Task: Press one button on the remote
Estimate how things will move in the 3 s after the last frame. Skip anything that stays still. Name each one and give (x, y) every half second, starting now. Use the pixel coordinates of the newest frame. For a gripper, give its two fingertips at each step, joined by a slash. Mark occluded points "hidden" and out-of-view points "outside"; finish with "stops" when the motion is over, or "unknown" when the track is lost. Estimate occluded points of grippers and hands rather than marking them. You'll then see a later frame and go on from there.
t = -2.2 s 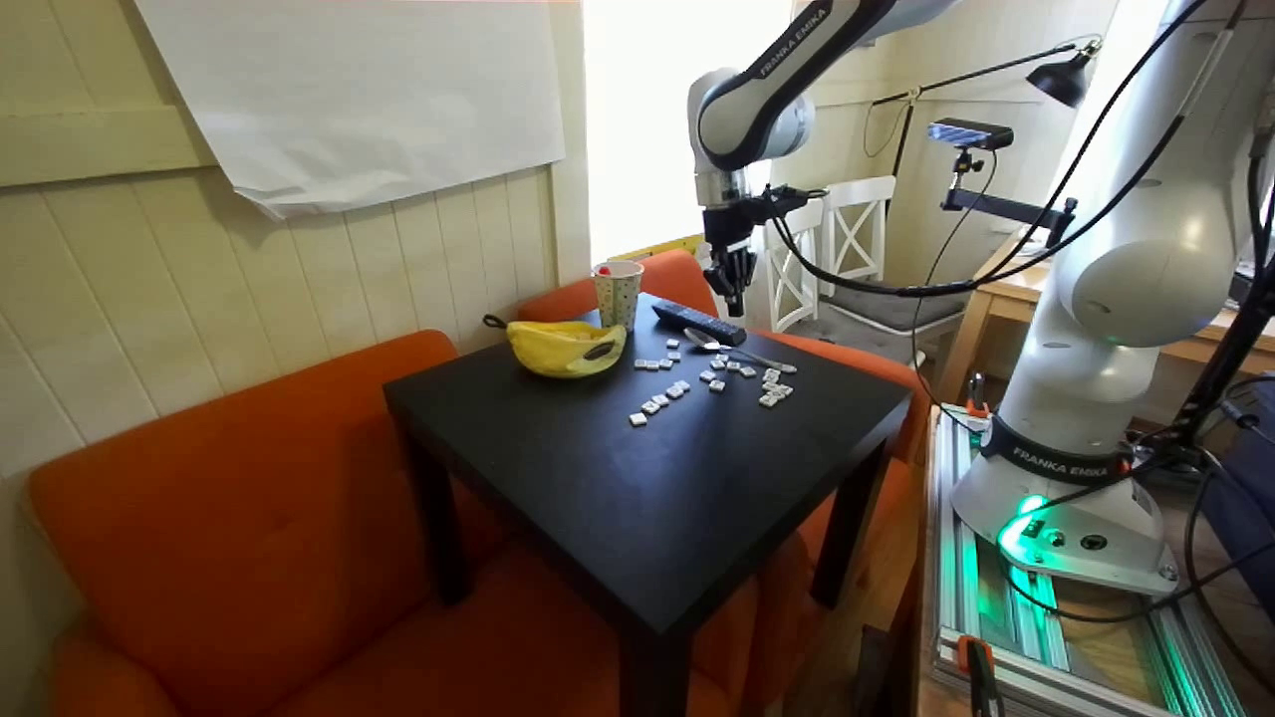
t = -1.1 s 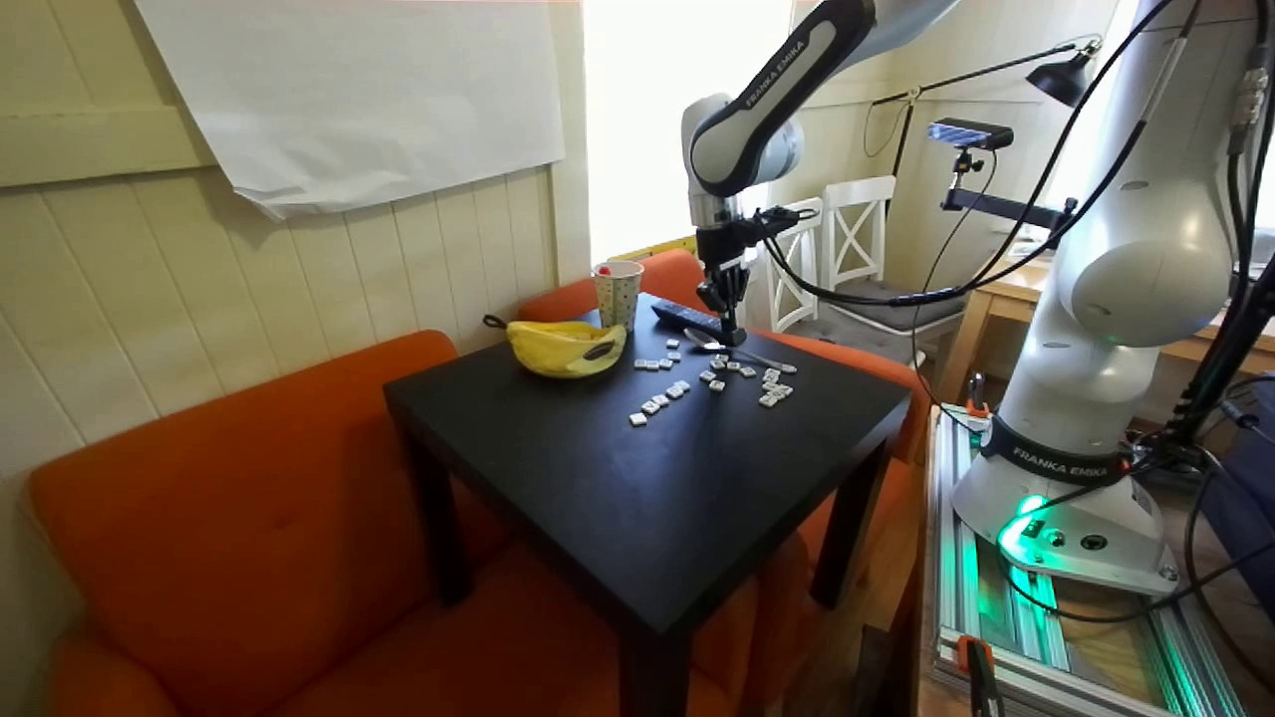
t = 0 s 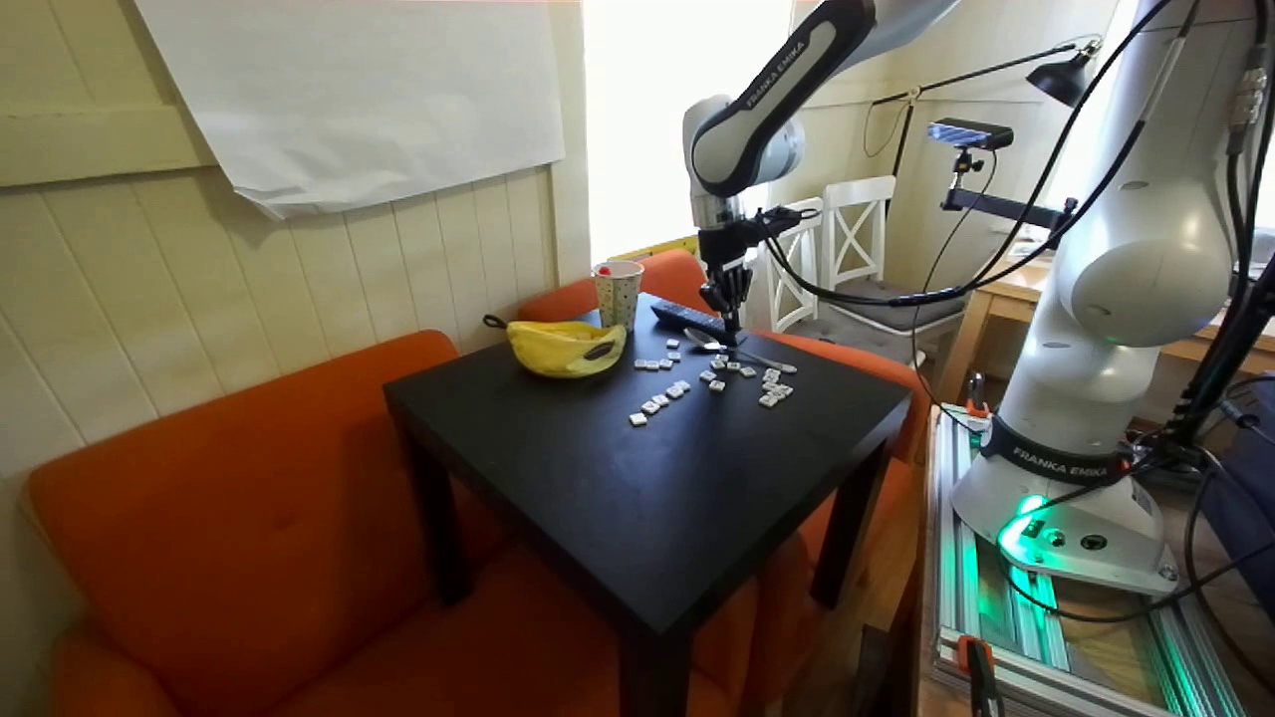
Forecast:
gripper: (734, 329)/(733, 330) (733, 330)/(733, 330) (733, 308)/(733, 308) (738, 298)/(738, 298) (745, 294)/(735, 299) (754, 274)/(739, 277) (755, 272)/(740, 275)

